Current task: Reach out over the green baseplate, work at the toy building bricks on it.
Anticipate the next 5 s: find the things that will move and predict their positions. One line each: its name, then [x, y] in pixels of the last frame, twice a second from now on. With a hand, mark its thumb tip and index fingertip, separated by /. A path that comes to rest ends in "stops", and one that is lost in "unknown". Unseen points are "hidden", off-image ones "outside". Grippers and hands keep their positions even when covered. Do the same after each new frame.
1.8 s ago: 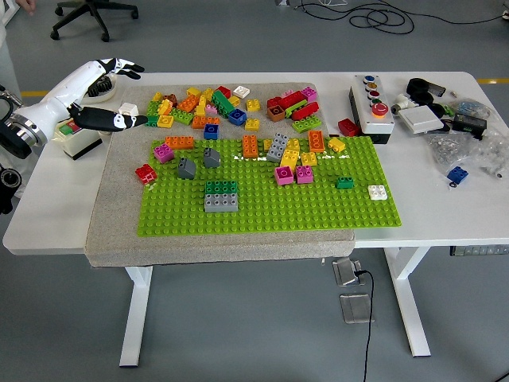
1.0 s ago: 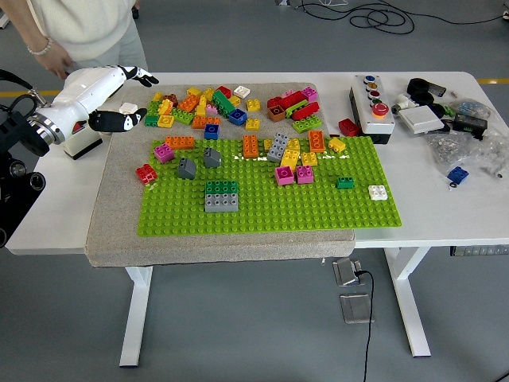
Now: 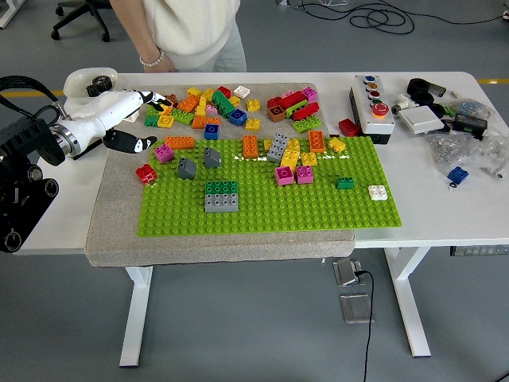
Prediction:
white and black robot hand: [157, 138]/[172, 104] [166, 170]/[185, 127] [176, 167]/[191, 123] [178, 146]/[189, 132] [181, 162]/[194, 133] [182, 174]/[197, 137] [179, 179]/[197, 145] [175, 183]/[192, 149] [177, 185]/[193, 150] [182, 179]/[193, 158] [184, 178]/[193, 160]

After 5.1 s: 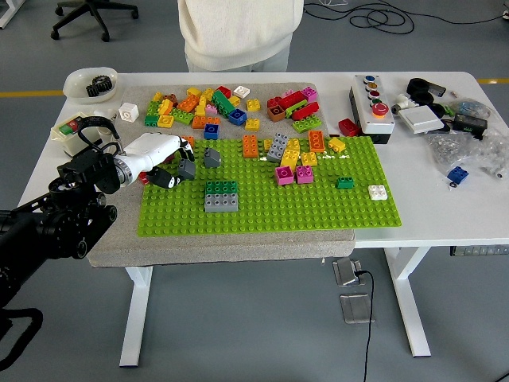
dark gray sloped brick: [186, 169] [187, 168] [190, 162] [189, 152] [193, 147] [197, 149] [205, 164] [217, 178] [228, 185] [229, 184] [230, 188]
white and black robot hand: [184, 177]/[193, 160] [185, 174]/[193, 162] [187, 168]/[193, 156] [186, 158]/[192, 146] [189, 153]/[195, 141] [193, 155]/[200, 144] [202, 170]/[208, 158] [213, 185]/[220, 173] [224, 193]/[231, 179] [225, 191]/[232, 179] [227, 195]/[234, 183]

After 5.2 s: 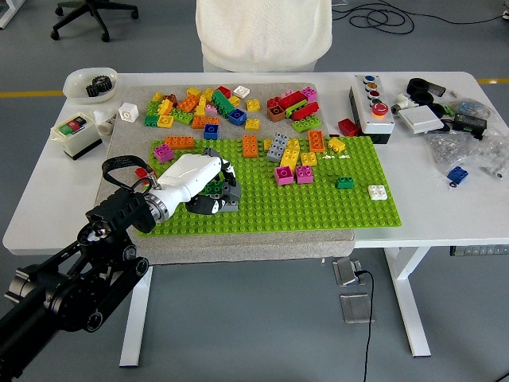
white and black robot hand: [228, 198]/[235, 185] [227, 201]/[232, 189] [226, 203]/[232, 192] [227, 202]/[234, 191] [228, 203]/[236, 188] [229, 204]/[236, 188] [228, 203]/[235, 187] [227, 202]/[234, 186] [227, 205]/[235, 186] [228, 205]/[237, 181] [229, 205]/[239, 175]

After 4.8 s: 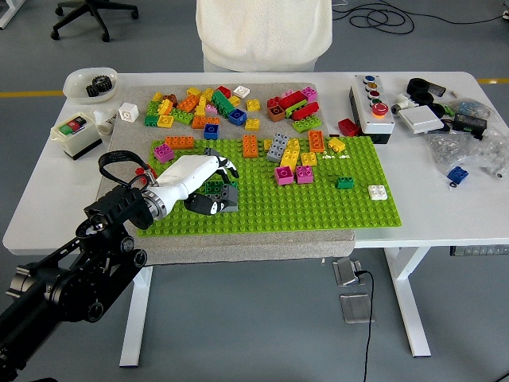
white and black robot hand: [228, 203]/[238, 177] [230, 209]/[242, 174] [230, 208]/[243, 167] [231, 208]/[243, 166] [232, 206]/[243, 163] [231, 204]/[243, 161] [232, 203]/[242, 159] [232, 202]/[242, 158] [233, 202]/[242, 158] [234, 205]/[244, 161] [230, 202]/[239, 156]

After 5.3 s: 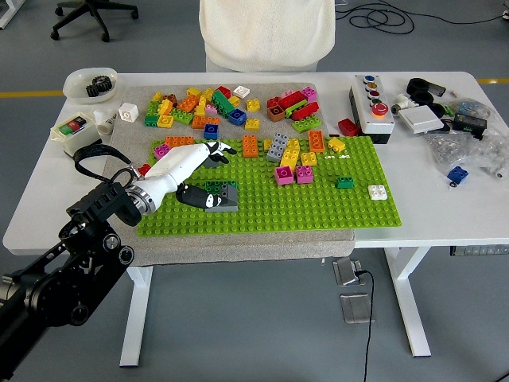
white and black robot hand: [227, 200]/[236, 153] [228, 199]/[220, 167] [236, 213]/[226, 182] [239, 220]/[227, 191] [237, 218]/[225, 190] [236, 219]/[224, 192] [238, 220]/[226, 193] [241, 220]/[230, 194] [240, 214]/[229, 189] stops

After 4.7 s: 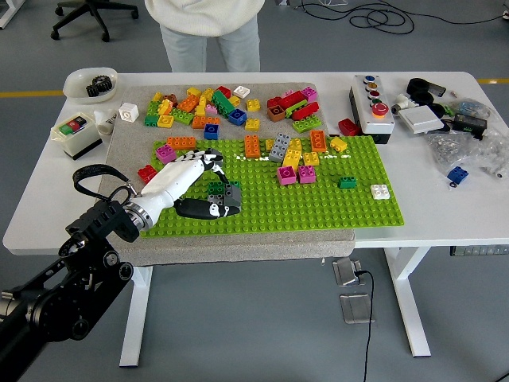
white and black robot hand: [240, 210]/[228, 184] [241, 216]/[229, 189] [243, 222]/[231, 193] [245, 222]/[235, 194] [247, 222]/[237, 195] [247, 221]/[238, 193] [246, 209]/[237, 180] [238, 191]/[227, 160] [232, 175]/[221, 136] [227, 171]/[217, 128] [217, 167]/[212, 119]
human hand with watch on the right: outside outside outside outside [305, 38]/[310, 41] [252, 115]/[261, 138] [252, 120]/[262, 139] [252, 121]/[265, 139] [247, 124]/[258, 142] [220, 141]/[223, 156] [199, 157]/[200, 179]

